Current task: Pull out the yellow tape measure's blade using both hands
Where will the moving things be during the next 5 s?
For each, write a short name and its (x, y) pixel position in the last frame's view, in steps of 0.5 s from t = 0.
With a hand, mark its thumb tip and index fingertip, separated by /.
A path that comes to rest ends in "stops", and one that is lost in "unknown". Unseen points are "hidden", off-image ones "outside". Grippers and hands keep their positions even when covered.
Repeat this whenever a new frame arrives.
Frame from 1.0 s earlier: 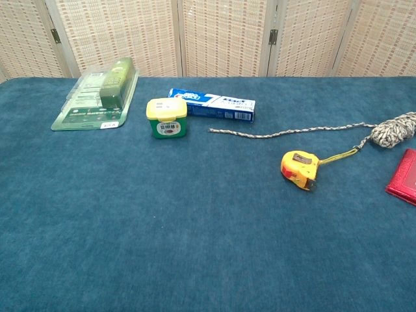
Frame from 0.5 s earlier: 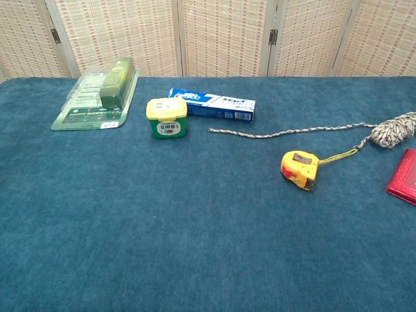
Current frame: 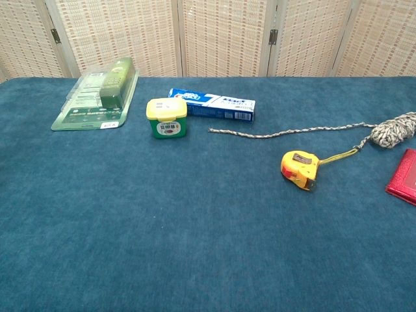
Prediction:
yellow tape measure: (301, 169) (301, 169) (301, 169) (298, 168) (289, 164) (289, 164) (290, 166) (266, 144) (227, 115) (195, 107) (177, 108)
left robot hand: outside outside outside outside outside outside outside outside (55, 97)/(72, 51) (100, 105)/(110, 63) (135, 112)/(137, 74)
right robot hand: outside (401, 161)/(358, 93) (345, 167)/(307, 111) (310, 175)/(275, 124) (290, 171)/(255, 119) (298, 175)/(267, 136) (299, 178)/(274, 151) (273, 158)/(252, 129) (235, 130)/(216, 98) (203, 123)/(189, 90) (184, 124)/(174, 91)

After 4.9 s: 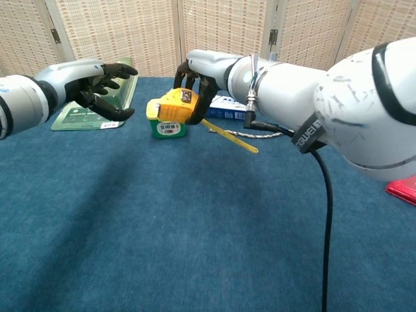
yellow tape measure: (179, 107) (170, 114) (162, 118) (162, 115) (163, 117) (165, 118) (167, 120) (168, 120) (171, 119) (187, 113) (224, 101)
left robot hand: (133, 111)/(136, 73) (140, 117)/(140, 81) (139, 118)/(138, 83) (144, 121)/(143, 86) (146, 122)/(145, 88) (147, 122)/(144, 89) (139, 118)/(135, 87) (126, 113)/(125, 88) (119, 111)/(124, 103) (102, 106)/(108, 106) (76, 98)/(81, 99)
right robot hand: (187, 122)/(176, 90) (176, 129)/(166, 97) (167, 133)/(159, 101) (167, 130)/(159, 99) (168, 132)/(160, 100) (169, 133)/(162, 102) (171, 134)/(164, 103) (174, 134)/(166, 103) (177, 133)/(169, 103) (196, 127)/(187, 97) (235, 115)/(222, 85)

